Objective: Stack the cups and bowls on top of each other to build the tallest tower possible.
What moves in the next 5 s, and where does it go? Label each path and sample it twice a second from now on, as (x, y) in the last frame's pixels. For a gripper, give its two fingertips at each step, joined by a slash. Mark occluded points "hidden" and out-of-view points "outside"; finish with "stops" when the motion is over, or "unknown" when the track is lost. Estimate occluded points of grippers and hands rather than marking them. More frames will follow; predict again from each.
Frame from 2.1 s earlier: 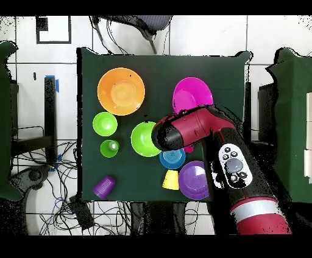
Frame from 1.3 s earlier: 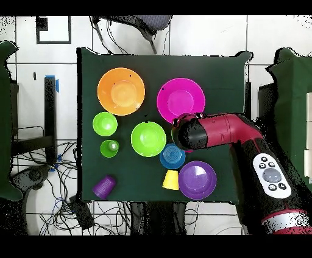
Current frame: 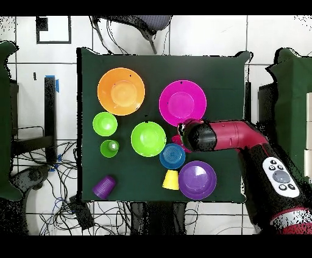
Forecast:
gripper: (190, 128)/(199, 126) (204, 138)/(214, 138) (216, 149)/(225, 148) (210, 153)/(219, 152) (207, 146)/(215, 145) (209, 139)/(218, 137) (204, 142)/(213, 140) (203, 139)/(212, 141) (215, 124)/(221, 131) (217, 121)/(222, 127) (217, 135)/(223, 141)

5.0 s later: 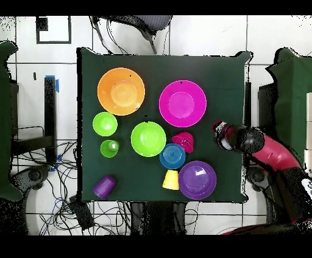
gripper: (215, 125)/(221, 132) (223, 143)/(232, 147) (233, 143)/(243, 143) (239, 140)/(249, 138) (233, 142)/(242, 139) (220, 144)/(228, 138) (212, 144)/(219, 137) (207, 142)/(209, 133) (199, 144)/(198, 135) (194, 143)/(192, 134) (194, 142)/(192, 133)

